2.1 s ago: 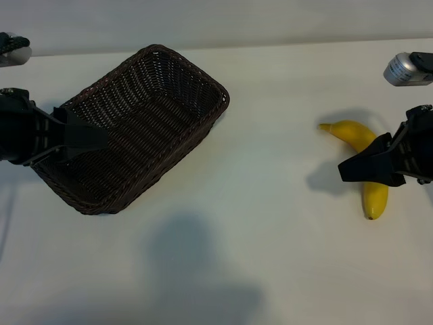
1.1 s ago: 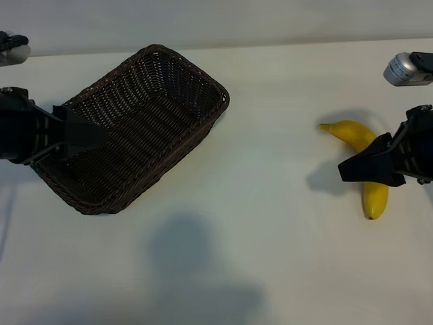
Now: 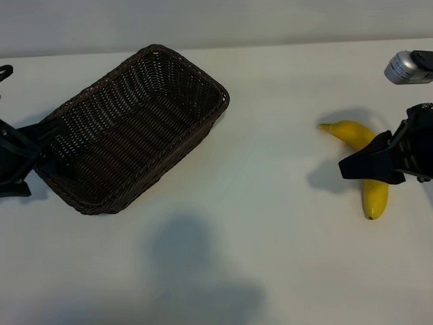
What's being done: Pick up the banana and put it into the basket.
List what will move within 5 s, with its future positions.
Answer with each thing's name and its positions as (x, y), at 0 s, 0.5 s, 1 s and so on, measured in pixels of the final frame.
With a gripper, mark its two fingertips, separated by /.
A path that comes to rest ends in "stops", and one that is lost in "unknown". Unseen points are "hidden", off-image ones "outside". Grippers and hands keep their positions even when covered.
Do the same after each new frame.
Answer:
dark brown wicker basket: (131, 129) (131, 129) (131, 129) (134, 127) (137, 125) (147, 127) (157, 100) (169, 105) (189, 120) (201, 129) (203, 128)
robot's left gripper: (27, 188)/(58, 170) (38, 190)/(67, 168) (54, 192)/(79, 170) (65, 189)/(80, 175) (70, 183)/(77, 177) (77, 179)/(84, 173) (71, 127)/(79, 122) (86, 112)/(94, 110) (119, 122)/(126, 121) (123, 128)/(130, 127) (124, 128)/(132, 127)

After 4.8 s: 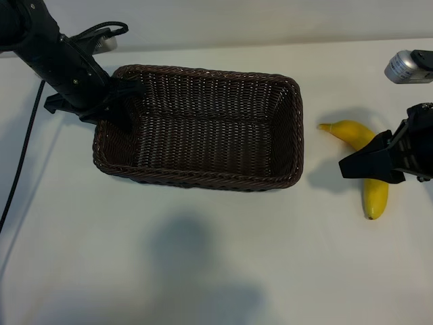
dark brown wicker basket: (199, 128) (209, 133) (216, 139) stops
robot's left gripper: (123, 127)/(130, 126) (131, 139)/(139, 138) (143, 141)/(150, 140) (138, 145)/(157, 142) (112, 132)/(136, 130) (69, 112)/(96, 110) outside/(28, 117) outside outside outside outside

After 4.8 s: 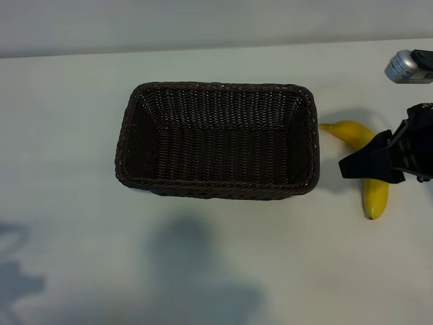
yellow banana: (365, 162) (365, 162) (365, 162) (365, 162) (365, 162) (365, 162) (365, 162) (367, 162) (378, 146) (392, 125) (366, 115)
robot's right gripper: (346, 170)/(364, 164) (346, 168)/(365, 163) (350, 151)/(371, 149) (346, 122)/(371, 121) (382, 139)/(414, 137) (370, 151)/(400, 149) (363, 160)/(391, 157) (360, 169)/(387, 166) (363, 169)/(385, 167) (389, 139)/(414, 137) (382, 122)/(404, 113)

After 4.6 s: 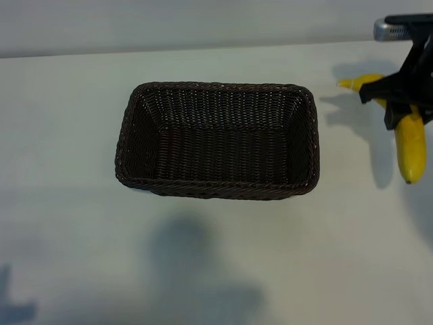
yellow banana: (396, 119) (354, 113) (313, 107) (264, 114) (237, 121) (229, 129) (229, 138) (230, 147) (230, 152) stops
robot's right gripper: (390, 125)/(416, 123) (369, 126)/(386, 111) (319, 113)/(331, 94) (264, 122)/(275, 102) (234, 125)/(244, 106) (229, 137)/(239, 118) (230, 140)/(241, 121) (233, 140)/(247, 116) (255, 96)/(273, 73) (338, 70)/(367, 64) (412, 60)/outside

